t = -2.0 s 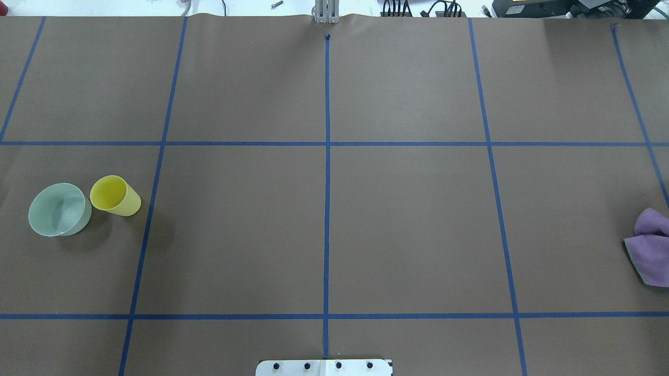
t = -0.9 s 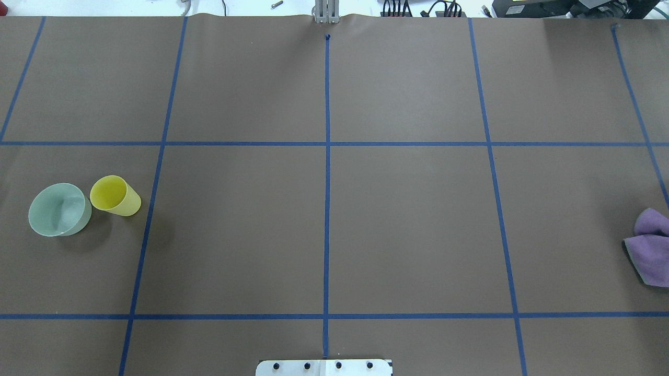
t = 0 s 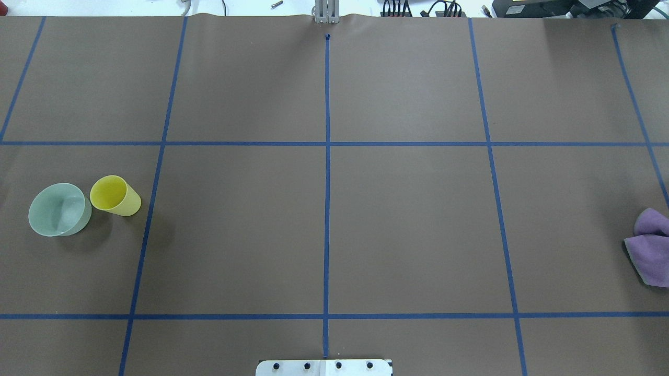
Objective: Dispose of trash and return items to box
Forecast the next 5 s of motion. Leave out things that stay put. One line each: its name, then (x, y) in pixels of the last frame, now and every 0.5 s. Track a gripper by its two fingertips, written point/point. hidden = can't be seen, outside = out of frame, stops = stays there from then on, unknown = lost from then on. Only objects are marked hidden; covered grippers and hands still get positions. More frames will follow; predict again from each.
yellow cup: (115, 195) (115, 195) (115, 195) (115, 195) (115, 195) (113, 194) (88, 190) hidden hidden hidden hidden
left gripper: outside outside (36, 176)/(33, 185) (94, 190)/(92, 198) (115, 185)/(113, 192) (103, 186)/(101, 193) (75, 183)/(73, 190) outside outside outside outside

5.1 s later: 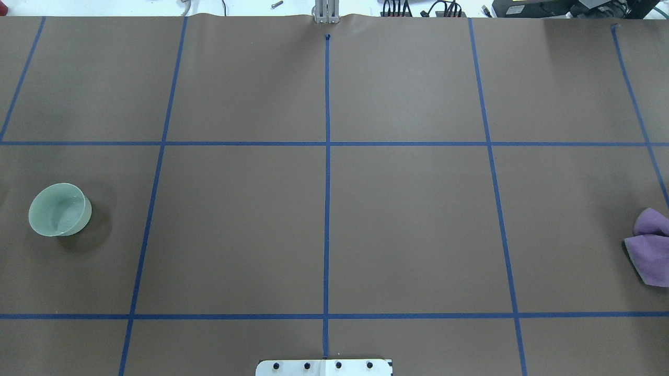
left gripper: outside outside outside outside outside (22, 152)/(17, 160) (53, 186)/(48, 194) (55, 189)/(52, 196) (54, 190)/(51, 198) (52, 194)/(49, 202) outside

